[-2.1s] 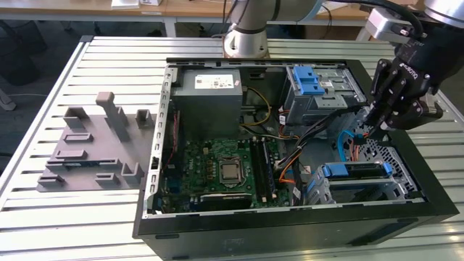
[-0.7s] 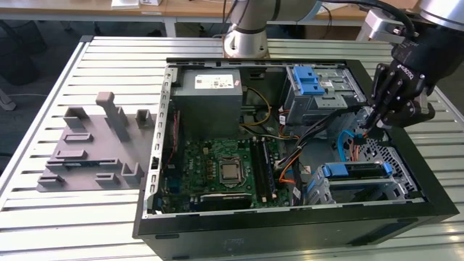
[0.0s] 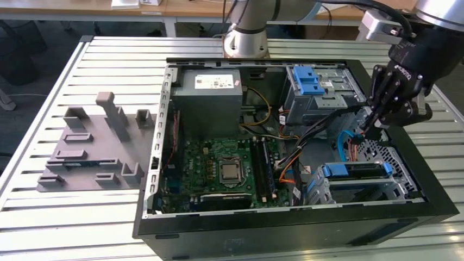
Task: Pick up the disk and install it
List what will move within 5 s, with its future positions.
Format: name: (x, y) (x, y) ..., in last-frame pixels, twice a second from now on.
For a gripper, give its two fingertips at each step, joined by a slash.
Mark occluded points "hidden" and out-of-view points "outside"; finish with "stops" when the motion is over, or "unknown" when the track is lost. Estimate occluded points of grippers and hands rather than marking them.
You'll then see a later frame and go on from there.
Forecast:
gripper: (370, 131)/(371, 133) (370, 131)/(372, 134) (372, 133)/(374, 136) (371, 135)/(373, 137) (372, 137)/(374, 140) (373, 140)/(375, 143) (372, 140)/(374, 143) (373, 142)/(375, 145) (375, 146)/(377, 149) (376, 149)/(378, 152) (377, 150)/(379, 154)

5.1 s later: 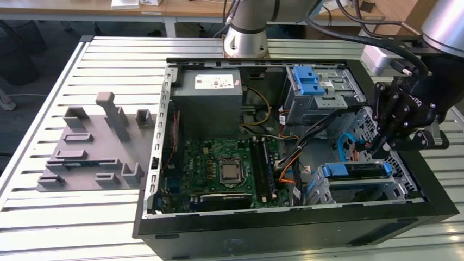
gripper: (377, 151)/(379, 154) (377, 151)/(379, 155) (375, 151)/(377, 155) (373, 150)/(375, 154) (373, 152)/(374, 156) (371, 153)/(373, 156) (370, 153)/(372, 156) (370, 155)/(372, 158) stops

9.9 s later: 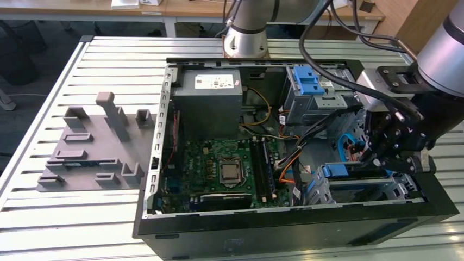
gripper: (368, 162)/(370, 166) (368, 163)/(370, 166) (368, 161)/(371, 168) (369, 159)/(373, 167) (371, 160)/(373, 164) (372, 162)/(372, 162) (372, 161)/(373, 162) (373, 161)/(373, 161) (374, 160)/(374, 160) stops

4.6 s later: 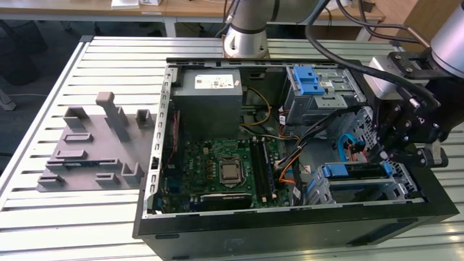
gripper: (376, 158)/(376, 158) (377, 157)/(377, 157) (378, 155)/(378, 155) (374, 154)/(375, 154) (370, 153)/(371, 153) (368, 152)/(368, 152) (366, 149)/(366, 149) (365, 146)/(365, 146) (361, 141)/(363, 145) (358, 137)/(362, 144) (359, 134)/(363, 142)

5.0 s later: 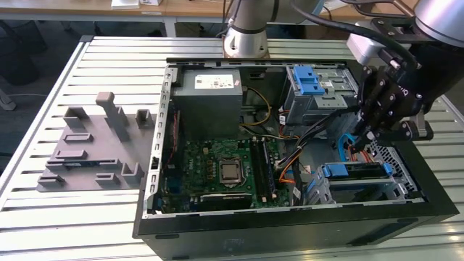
gripper: (359, 134)/(363, 142) (358, 133)/(362, 141) (356, 133)/(362, 144) (356, 135)/(361, 146) (354, 137)/(360, 148) (354, 138)/(359, 149) (356, 143)/(358, 146) (354, 141)/(356, 144) (355, 142)/(357, 146) (356, 144)/(357, 148) (356, 147)/(357, 150)

